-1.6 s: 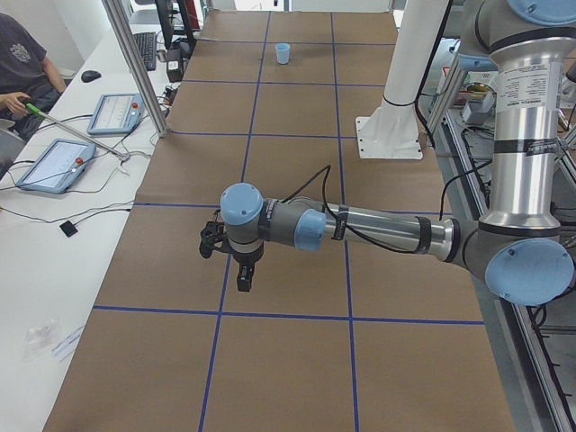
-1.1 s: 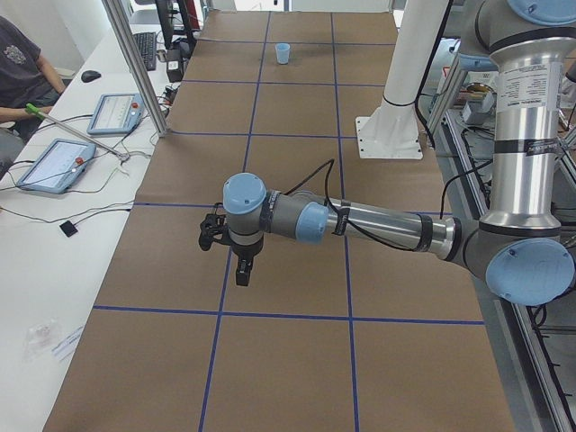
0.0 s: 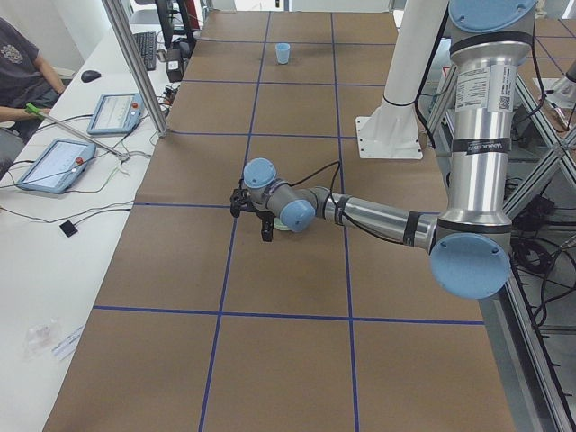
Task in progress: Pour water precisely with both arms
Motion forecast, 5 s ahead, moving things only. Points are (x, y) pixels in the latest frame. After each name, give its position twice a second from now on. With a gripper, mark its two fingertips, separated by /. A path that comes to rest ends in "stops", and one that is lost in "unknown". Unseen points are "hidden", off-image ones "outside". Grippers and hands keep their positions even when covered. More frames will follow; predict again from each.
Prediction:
pale green bowl: (284, 219) (284, 219) (284, 219) (283, 218) (281, 187) (279, 156) (277, 125) (280, 127) (280, 128) stops
robot's left gripper: (269, 238)/(272, 214) (278, 234)/(281, 213) (281, 235)/(284, 215) (282, 232)/(283, 220) (277, 197)/(277, 197) (280, 149)/(280, 149) (281, 134)/(281, 134) (283, 135)/(283, 134) (282, 136)/(282, 136) (281, 139)/(280, 135) (281, 145)/(279, 129)

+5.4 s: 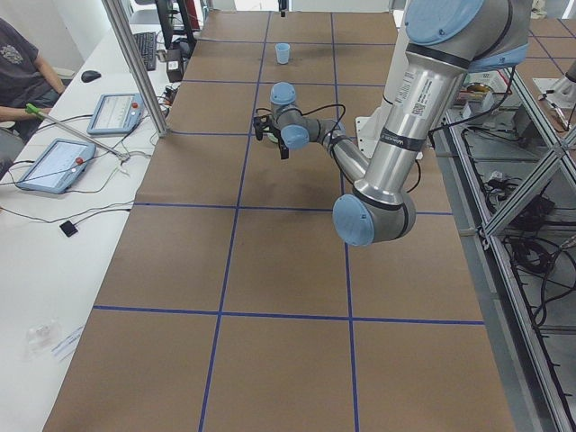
robot's right gripper: (285, 18)/(282, 13) (299, 31)/(291, 27) (301, 39)/(291, 34) (298, 45)/(289, 40) (293, 53)/(284, 46) (290, 57)/(281, 50) (287, 56)/(280, 50) (286, 56)/(279, 50) (286, 57)/(279, 51) (286, 58)/(279, 53) (281, 57)/(275, 53)

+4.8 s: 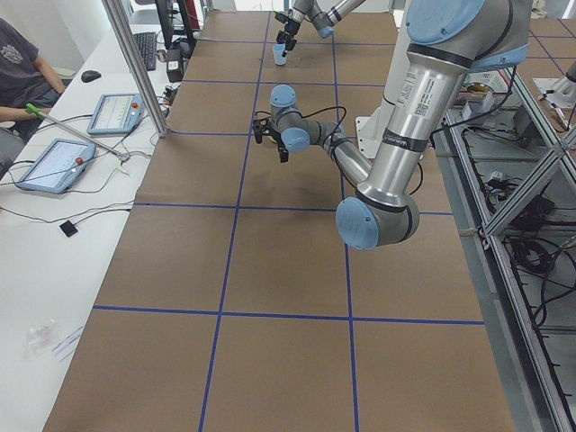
light blue cup: (280, 54) (270, 62) (259, 71) (266, 85) (276, 100) (276, 104) (275, 106) (275, 104) (274, 100) stops
robot's left gripper: (283, 162)/(280, 143) (283, 161)/(280, 143) (276, 171)/(275, 152) (267, 185)/(268, 166) (264, 190)/(264, 171) (263, 191)/(264, 172) (263, 193)/(264, 174) (263, 195)/(263, 176) (263, 197)/(263, 179) (264, 201)/(264, 182) (263, 202)/(264, 184)
robot's right gripper: (284, 58)/(278, 53) (273, 59)/(267, 54) (263, 75)/(257, 68) (275, 100)/(268, 91) (283, 110)/(275, 99) (282, 113)/(272, 102) (284, 111)/(273, 102) (284, 109)/(273, 101) (282, 105)/(271, 98) stops

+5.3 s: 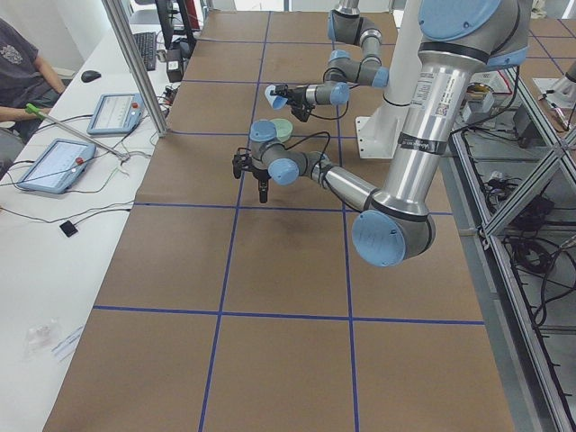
light blue cup: (275, 97) (276, 85) (273, 68) (270, 50) (277, 47) (281, 48) stops
robot's left gripper: (263, 202)/(264, 183) (263, 199)/(263, 180) (263, 192)/(263, 173) (264, 183)/(265, 164) (265, 180)/(266, 160) (265, 179)/(266, 159) (265, 178)/(266, 159) (265, 178)/(266, 159) (264, 178)/(266, 158) (265, 178)/(266, 159) (269, 165)/(269, 146)
robot's right gripper: (282, 101)/(273, 94) (282, 91)/(273, 79) (279, 76)/(272, 65) (276, 57)/(271, 48) (282, 50)/(279, 44) (283, 50)/(280, 43) (286, 54)/(283, 47) (287, 54)/(284, 47) (286, 48)/(283, 41) (282, 29)/(280, 23) (275, 14)/(273, 8)

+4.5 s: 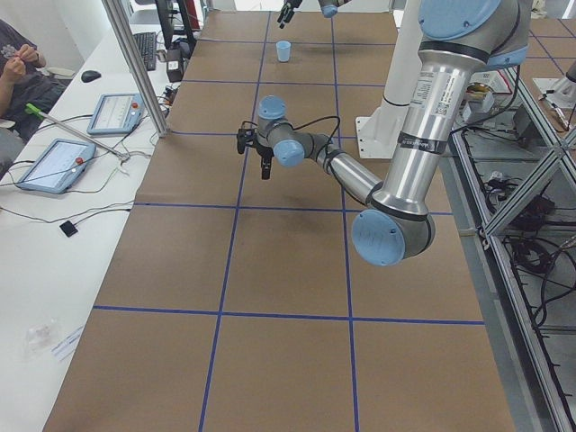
pale green bowl: hidden hidden (279, 131) (279, 131) (279, 131) (277, 129) (274, 136) (273, 179) (273, 221) (278, 247) (279, 253)
robot's left gripper: (265, 178)/(266, 159) (269, 165)/(269, 147) (275, 143)/(274, 126) (280, 144)/(279, 129) (282, 145)/(282, 135) (281, 140)/(281, 140) (274, 136)/(274, 136) (268, 181)/(268, 180) (268, 233)/(268, 233) (272, 258)/(272, 257) (269, 265)/(272, 259)
robot's right gripper: (282, 29)/(280, 24) (275, 15)/(273, 9) (269, 3)/outside (272, 2)/outside (274, 3)/outside (275, 4)/outside (275, 4)/outside (274, 4)/outside stops

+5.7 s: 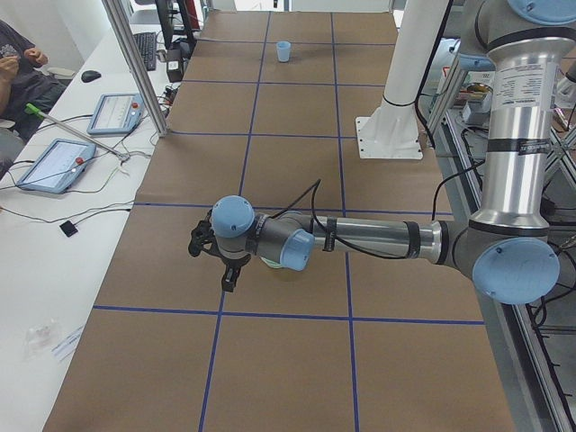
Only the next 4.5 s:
robot's left gripper: (233, 284)/(243, 254) (242, 314)/(249, 280) (243, 304)/(248, 271) (255, 296)/(260, 264) (257, 281)/(263, 252) (254, 281)/(261, 252) (256, 291)/(263, 262) (270, 295)/(272, 265) (266, 294)/(267, 262) (263, 300)/(265, 268)

